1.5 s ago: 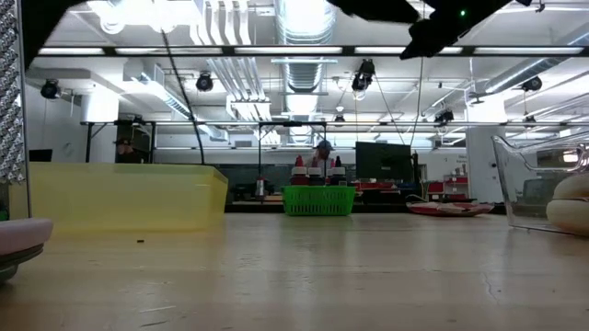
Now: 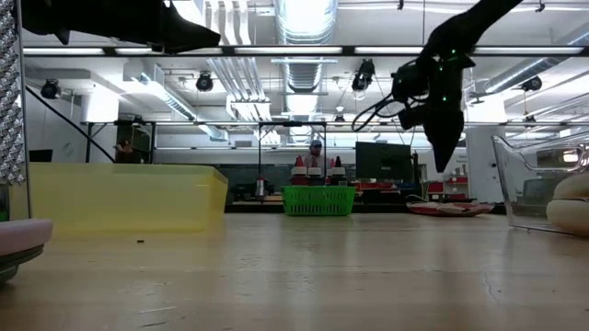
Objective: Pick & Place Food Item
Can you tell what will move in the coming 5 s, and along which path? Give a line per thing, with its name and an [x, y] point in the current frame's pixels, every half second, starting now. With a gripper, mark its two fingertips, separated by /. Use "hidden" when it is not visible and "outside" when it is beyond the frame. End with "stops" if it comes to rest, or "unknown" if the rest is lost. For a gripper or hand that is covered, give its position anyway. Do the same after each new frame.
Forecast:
red food packet: [450, 209] [450, 209] [450, 209] [450, 209] [450, 209] [445, 209] [442, 210] [438, 210] [438, 210] [438, 210] [433, 211]
green basket with bottles: [318, 197] [318, 197] [318, 197] [318, 197] [318, 197] [318, 197] [314, 197] [306, 197] stops
robot's right gripper: [440, 170]/[440, 171] [433, 179]/[437, 182] [439, 182]/[439, 182] [453, 183]/[453, 183] [450, 202]/[450, 202] [454, 213]/[454, 213] [422, 202]/[422, 202] [418, 198]/[418, 198] [425, 201]/[425, 201] [430, 206]/[430, 207] [433, 212]/[433, 212]

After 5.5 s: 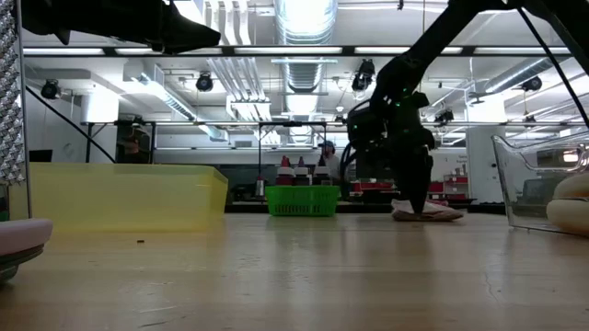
red food packet: [427, 211] [403, 214] [394, 214] [393, 214] [393, 214] [394, 214] [395, 214] [395, 212] [387, 203] [375, 189] [364, 175]
robot's right gripper: [420, 213]/[420, 214] [395, 216]/[395, 216] [364, 191]/[364, 191] [376, 190]/[375, 189] [425, 255]/[415, 236] [404, 244]/[398, 211] [425, 248]/[413, 214] [422, 243]/[417, 230] [413, 212]/[413, 211] [390, 167]/[390, 167] [373, 138]/[373, 137]

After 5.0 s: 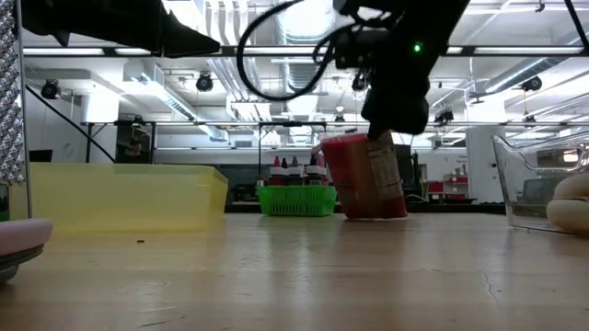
red food packet: [364, 175] [350, 162] [336, 146] [320, 124] [304, 102] [292, 86] [289, 81] [290, 81] [277, 80] [246, 79] [214, 79]
robot's left gripper: [220, 49]/[220, 47] [220, 46]/[219, 44] [221, 45]/[218, 42] [220, 45]/[214, 41] [228, 46]/[218, 36] [262, 65]/[252, 51] [281, 61]/[273, 51] [275, 56]/[274, 55] [274, 63]/[273, 63] [261, 55]/[261, 55] [211, 57]/[210, 57]
robot's right gripper: [373, 138]/[373, 137] [349, 105]/[349, 105] [341, 93]/[342, 93] [315, 70]/[315, 70] [305, 40]/[305, 39] [301, 27]/[302, 26] [296, 24]/[296, 24] [293, 23]/[293, 22] [290, 13]/[293, 11] [300, 7]/outside [322, 34]/[333, 24]

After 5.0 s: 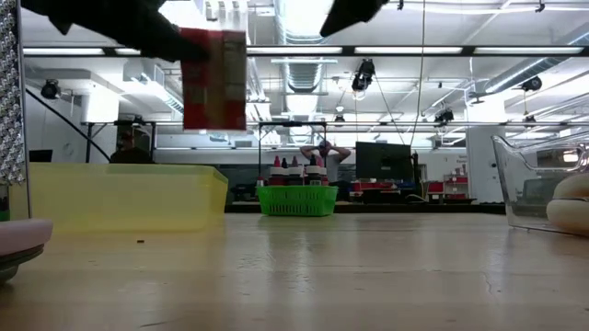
red food packet: [214, 79] [189, 109] [172, 114] [158, 118] [148, 129] [142, 153] [138, 173] [136, 183] [125, 204] [121, 220] [121, 222]
robot's left gripper: [211, 57]/[210, 57] [190, 87]/[190, 87] [176, 98]/[176, 98] [169, 96]/[169, 94] [161, 114]/[161, 113] [157, 151]/[157, 150] [156, 158]/[157, 153] [155, 163]/[157, 154] [151, 171]/[153, 159] [174, 131]/[175, 121] [180, 120]/[182, 107]
robot's right gripper: [322, 34]/[333, 24] [369, 49]/[378, 39] [395, 46]/[401, 45] [393, 63]/[400, 59] [393, 65]/[400, 60] [393, 65]/[400, 60] [393, 65]/[400, 60] [393, 64]/[399, 60] [393, 64]/[399, 60] [392, 63]/[399, 58] [392, 51]/[400, 51]

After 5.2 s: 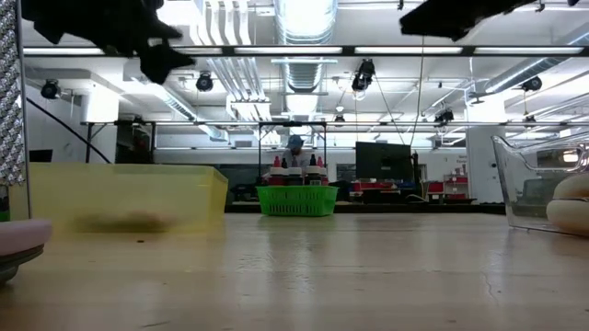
robot's left gripper: [196, 71]/[183, 48] [149, 15]/outside [142, 30]/[115, 4] [147, 47]/[123, 24] [136, 33]/[102, 14] [159, 64]/[150, 48] [152, 42]/[131, 22] [155, 69]/[133, 48] [161, 98]/[149, 79] [163, 107]/[150, 90] [160, 97]/[145, 77]
robot's right gripper: [396, 31]/[398, 37] outside outside/[445, 18] [459, 0]/[447, 22] [453, 5]/[444, 25] [447, 28]/[444, 39] [450, 37]/[444, 52] [462, 42]/[453, 58] [460, 72]/[451, 85] [458, 83]/[450, 95] [458, 83]/[450, 95]

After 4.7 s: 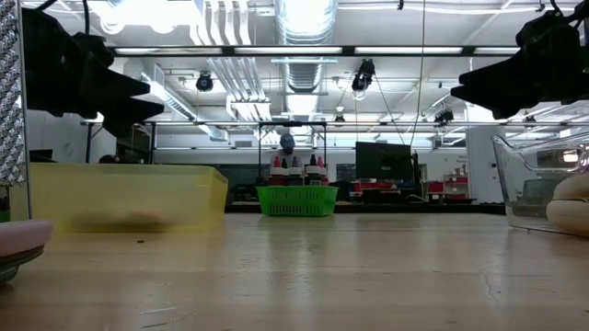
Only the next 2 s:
robot's left gripper: [163, 110]/[149, 93] [161, 97]/[148, 77] [162, 101]/[152, 84] [163, 107]/[152, 90] [163, 108]/[152, 90]
robot's right gripper: [458, 83]/[450, 95] [455, 86]/[450, 97] [450, 102]/[447, 110] [454, 99]/[448, 107] [456, 97]/[448, 106]

